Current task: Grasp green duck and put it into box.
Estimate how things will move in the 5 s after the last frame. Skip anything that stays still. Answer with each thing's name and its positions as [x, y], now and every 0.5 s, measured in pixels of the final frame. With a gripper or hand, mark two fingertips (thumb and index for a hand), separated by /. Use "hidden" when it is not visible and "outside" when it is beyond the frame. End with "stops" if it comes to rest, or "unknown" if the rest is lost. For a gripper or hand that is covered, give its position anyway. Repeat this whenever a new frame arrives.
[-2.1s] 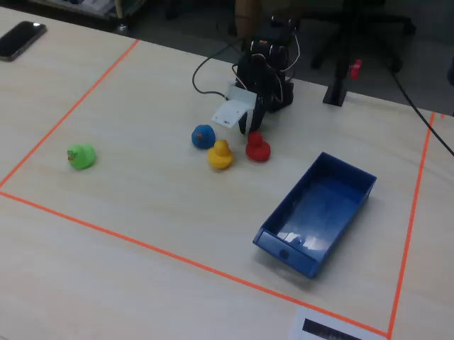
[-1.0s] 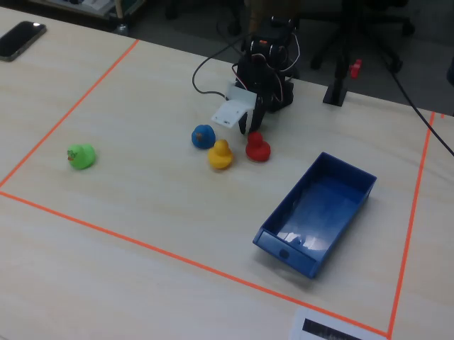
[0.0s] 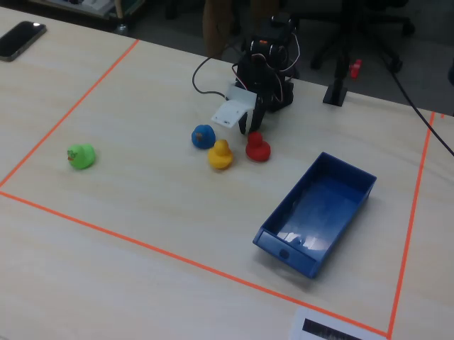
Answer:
black robot gripper: [243, 134]/[250, 134] [243, 134]/[250, 134] [243, 134]/[250, 134] [243, 134]/[250, 134] [243, 134]/[250, 134] [242, 134]/[248, 135] [187, 108]/[192, 110] [132, 83]/[135, 85] [77, 57]/[79, 60] [62, 84]/[68, 95] [48, 110]/[56, 130]
hand on the right: outside outside outside [150, 23]/[161, 30] [140, 11]/[148, 18] outside outside outside [152, 33]/[160, 37] [156, 36]/[165, 42] [160, 40]/[171, 47]

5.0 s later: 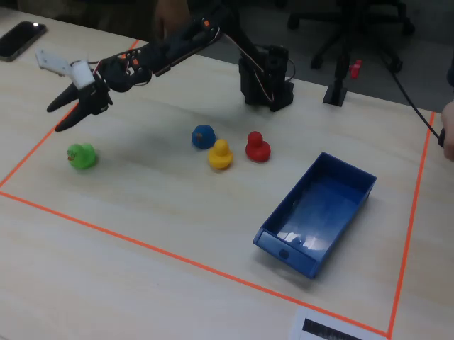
green rubber duck: [82, 157] [82, 157] [81, 155] [80, 153] [80, 151] [134, 158] [225, 172] [316, 186] [349, 195] [343, 200] [343, 200]
black robot gripper: [48, 110]/[56, 130] [58, 127]/[66, 147] [64, 135]/[70, 154] [67, 137]/[71, 153] [70, 139]/[71, 153] [122, 149]/[127, 160] [207, 164]/[220, 172] [291, 180]/[313, 184] [292, 154]/[315, 156] [238, 103]/[257, 101] [240, 120]/[245, 120]
hand on the right: [160, 40]/[171, 47] [158, 39]/[169, 47] [159, 39]/[170, 46] [162, 38]/[173, 46] [166, 38]/[177, 45] [162, 33]/[173, 40] [154, 24]/[163, 31] [146, 16]/[154, 23] [143, 11]/[150, 17] stops
second person's hand: [444, 138]/[449, 158] [433, 158]/[437, 180] [429, 169]/[434, 191] [430, 172]/[436, 194] [430, 176]/[438, 197] outside outside outside outside outside outside

